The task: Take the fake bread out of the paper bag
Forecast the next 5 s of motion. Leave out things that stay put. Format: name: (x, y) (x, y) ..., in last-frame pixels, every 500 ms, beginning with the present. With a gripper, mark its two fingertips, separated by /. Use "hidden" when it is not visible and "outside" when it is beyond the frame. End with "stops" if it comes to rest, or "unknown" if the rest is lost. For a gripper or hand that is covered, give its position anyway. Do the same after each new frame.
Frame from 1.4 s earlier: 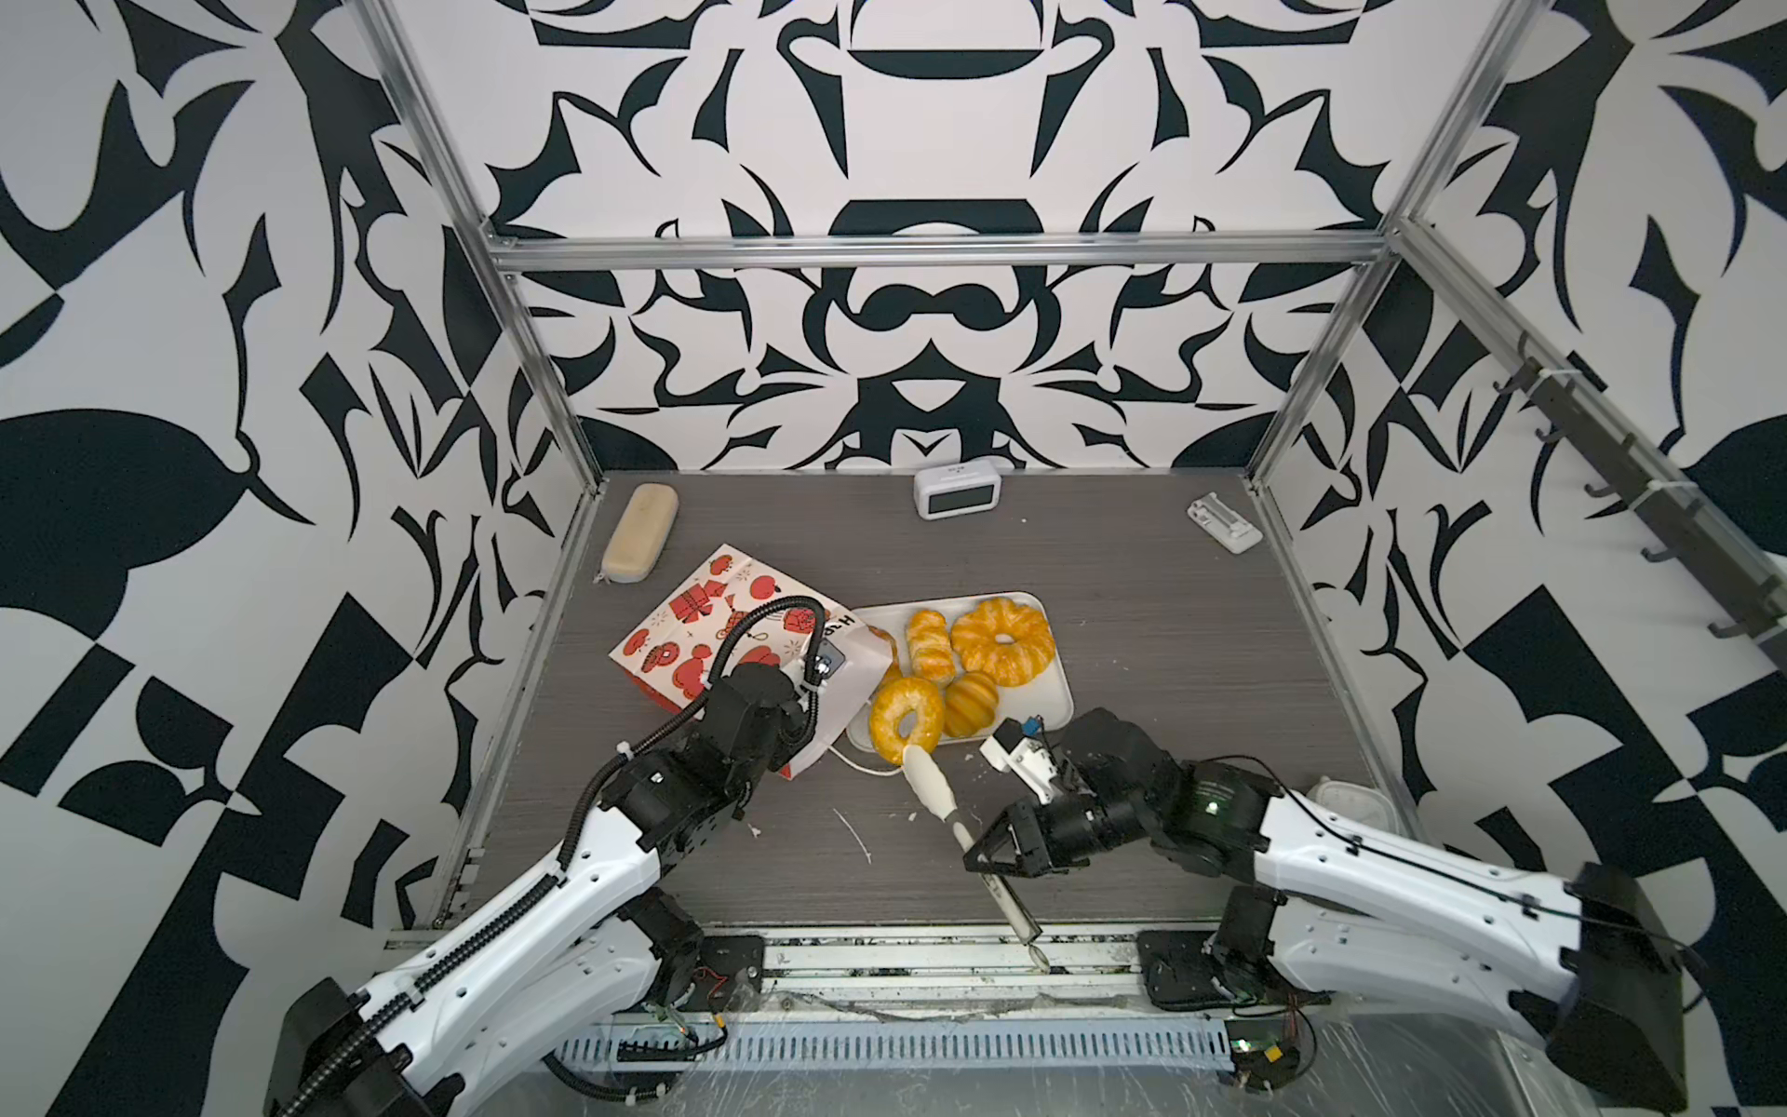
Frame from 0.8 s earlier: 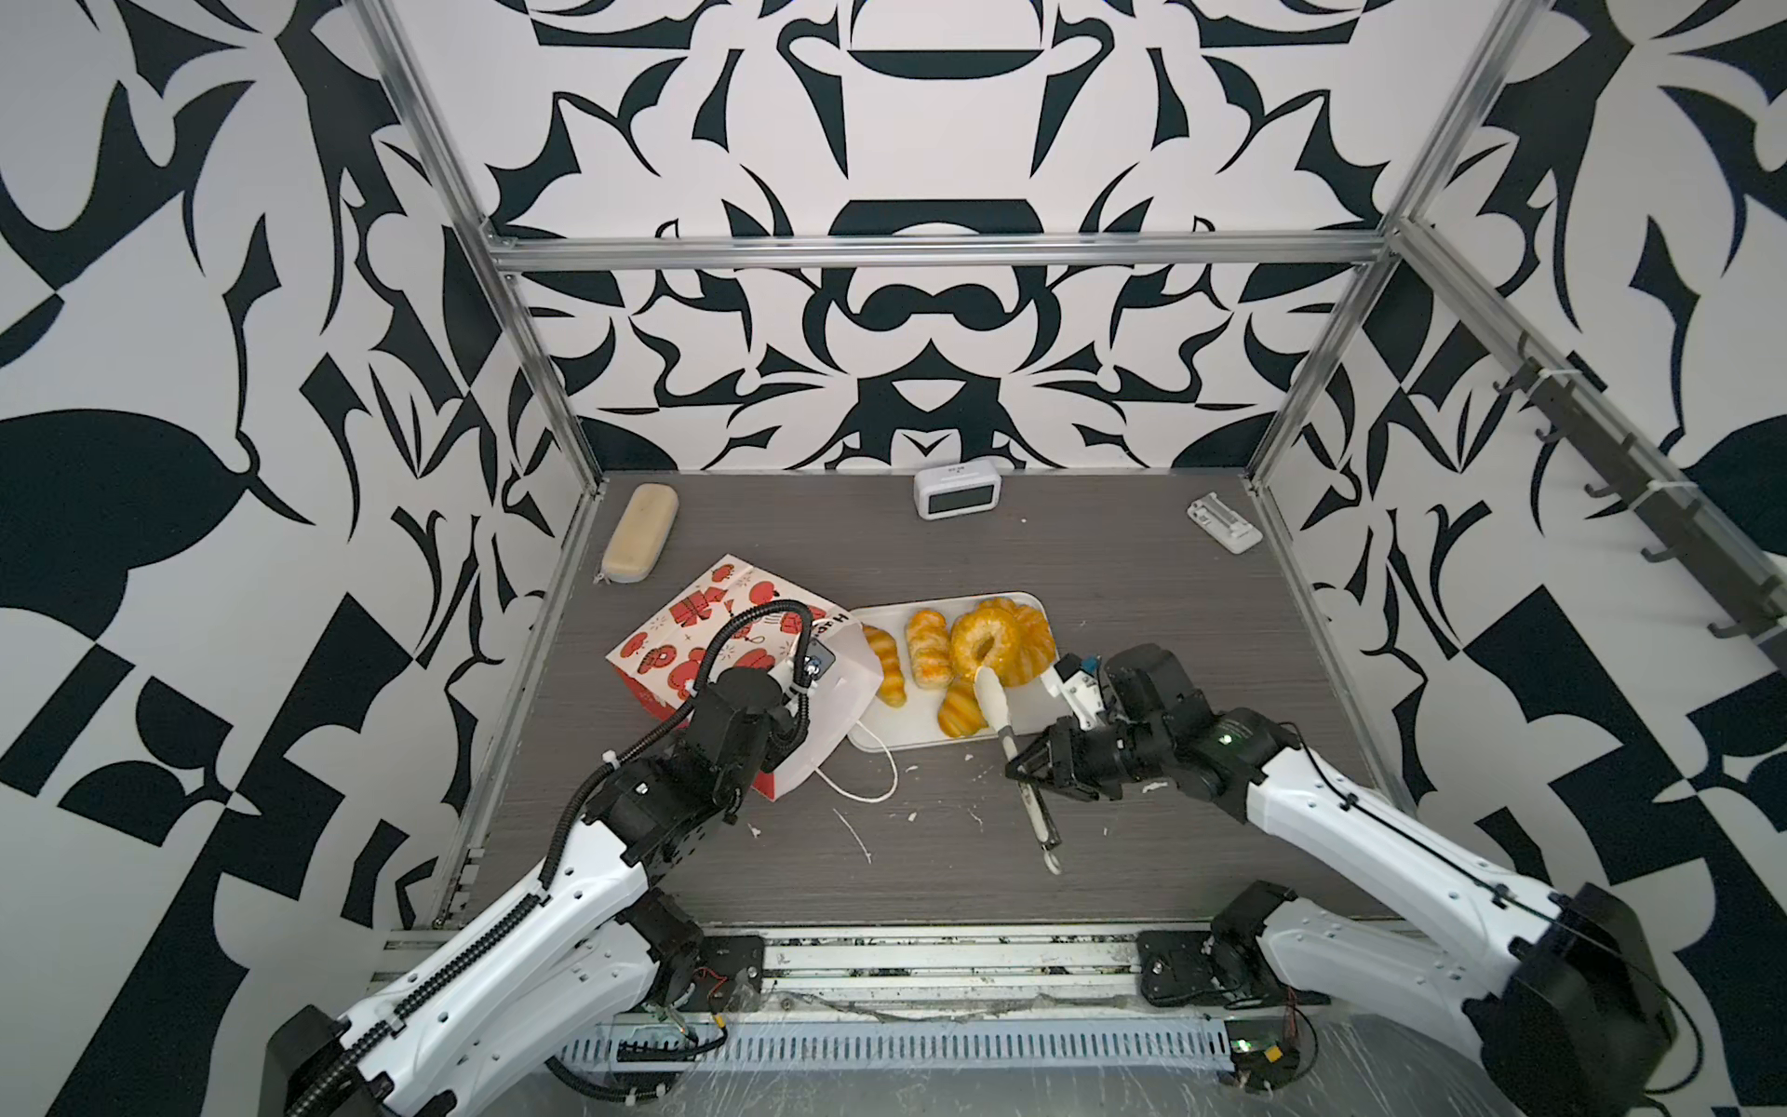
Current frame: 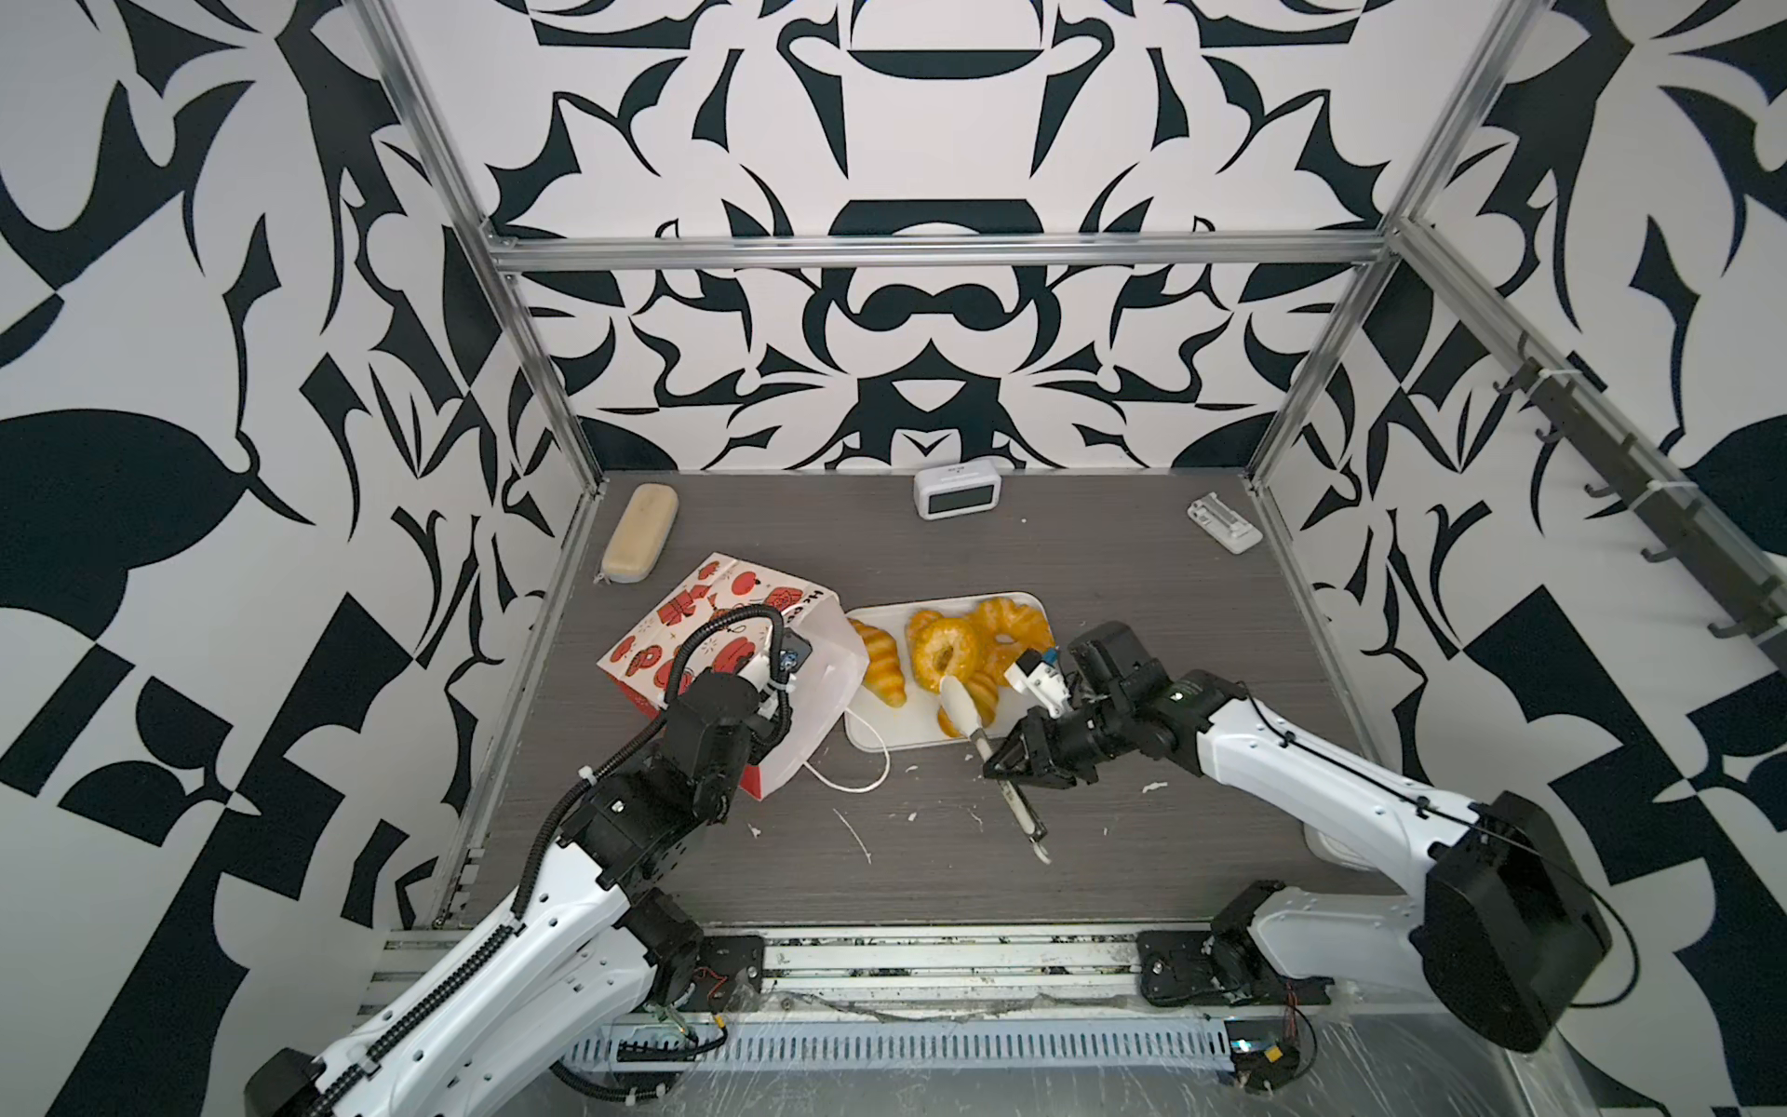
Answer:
ring-shaped fake bread: (949, 651) (923, 669) (896, 688) (882, 698) stops
red and white paper bag: (737, 662) (735, 659) (733, 657) (732, 656) (732, 656) (732, 656) (732, 656) (744, 652) (782, 639) (799, 642) (810, 642)
metal tongs with cream tips: (994, 765) (979, 778) (964, 791) (955, 796) (950, 796) (954, 796) (973, 798) (1042, 774) (1134, 701) (1147, 663) (1150, 665)
robot's left gripper: (756, 661)/(756, 661) (744, 655)/(744, 655) (743, 656)/(743, 656) (743, 656)/(743, 656) (745, 656)/(745, 656) (745, 657)/(745, 657) (745, 657)/(745, 657) (742, 656)/(742, 656) (738, 625)/(738, 625) (746, 625)/(746, 625) (762, 627)/(762, 627)
robot's right gripper: (985, 774)/(995, 777) (970, 817)/(981, 818) (961, 815)/(973, 813) (951, 810)/(963, 808) (944, 811)/(956, 808) (946, 808)/(967, 802) (964, 815)/(987, 810) (1056, 768)/(1068, 766) (1122, 705)/(1135, 706) (1128, 672)/(1174, 675) (1139, 655)/(1193, 662)

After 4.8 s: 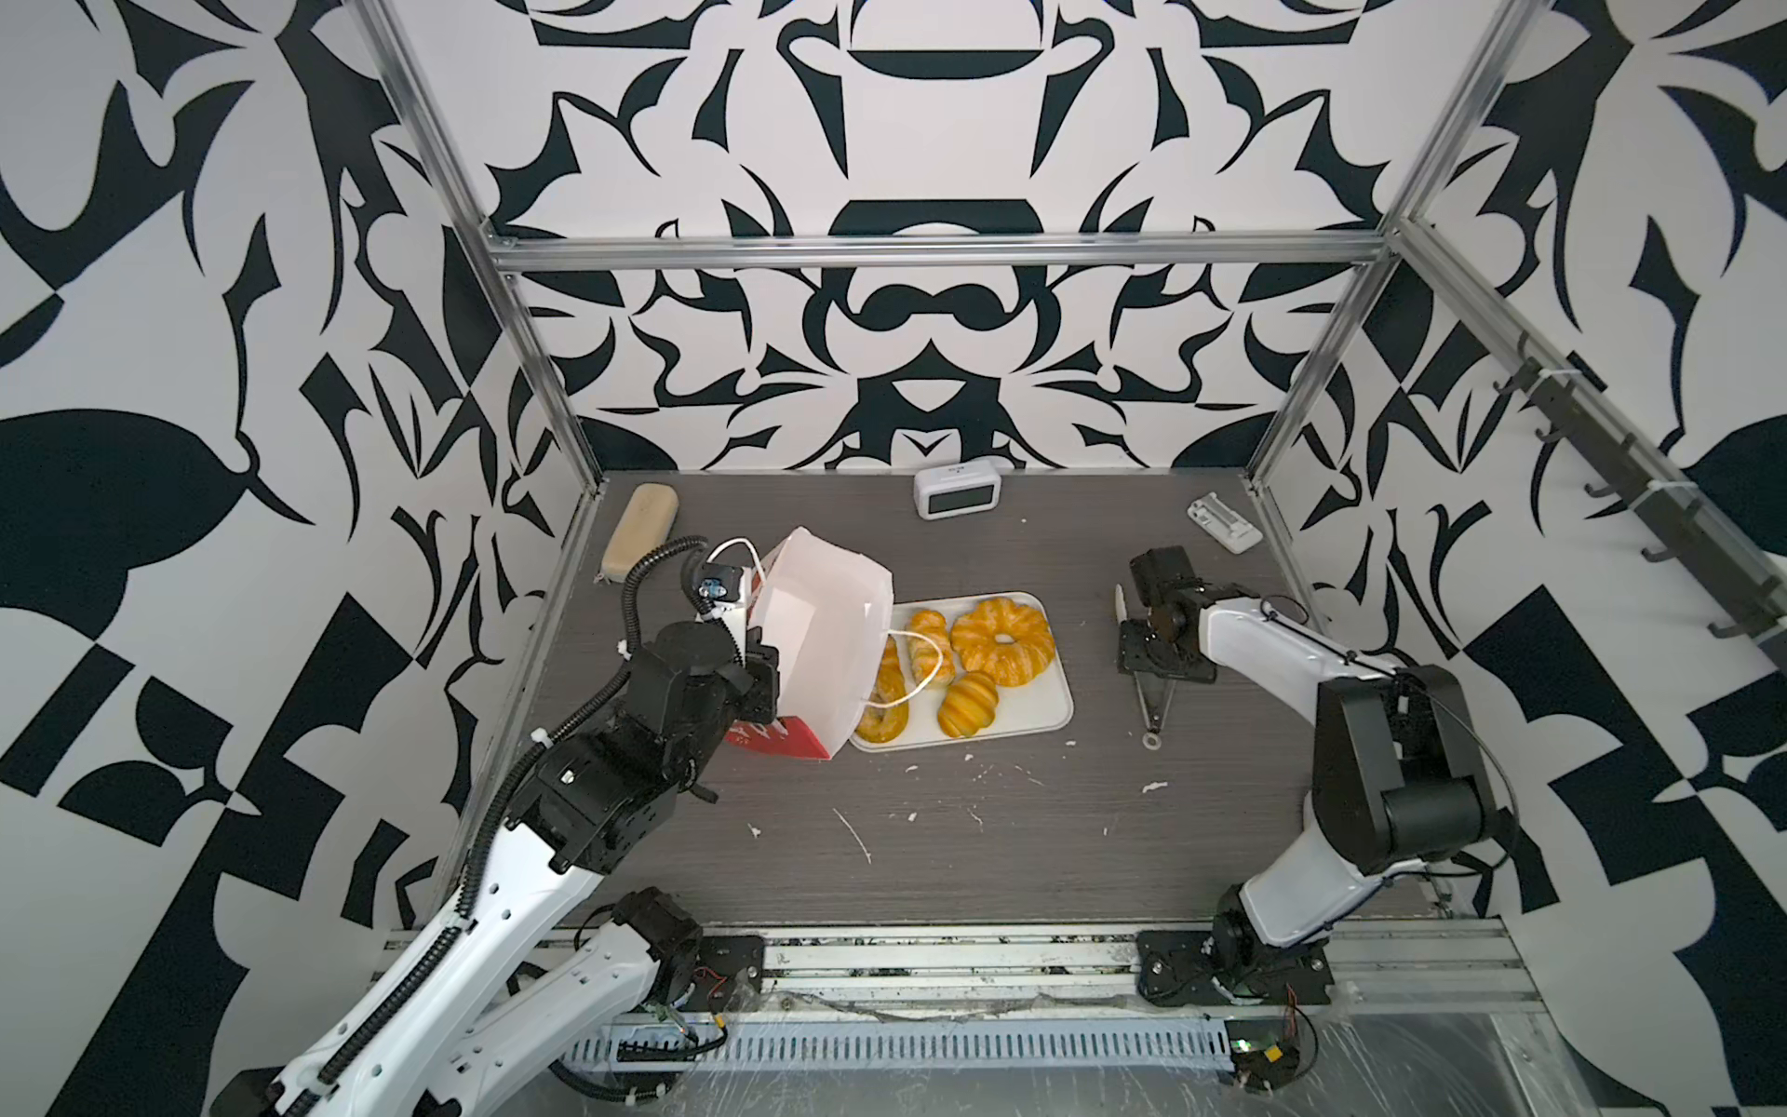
red and white paper bag: (807, 645) (815, 637) (793, 614) (793, 600) (765, 602) (745, 603) (740, 603) (742, 603) (746, 603) stops
robot's left gripper: (757, 631)/(757, 631) (769, 621)/(769, 621) (743, 599)/(743, 599) (736, 569)/(750, 569) (690, 550)/(762, 544) (615, 540)/(706, 529) (507, 686)/(606, 652) (565, 679)/(649, 654) (628, 672)/(698, 659) (643, 642)/(711, 631) (642, 642)/(709, 630)
robot's right gripper: (1135, 660)/(1188, 666) (1139, 658)/(1193, 666) (1135, 662)/(1188, 669) (1131, 670)/(1183, 678) (1128, 674)/(1180, 682) (1128, 674)/(1179, 682) (1142, 660)/(1198, 670) (1158, 644)/(1213, 656) (1159, 641)/(1213, 652) (1177, 643)/(1221, 651) (1156, 655)/(1198, 659)

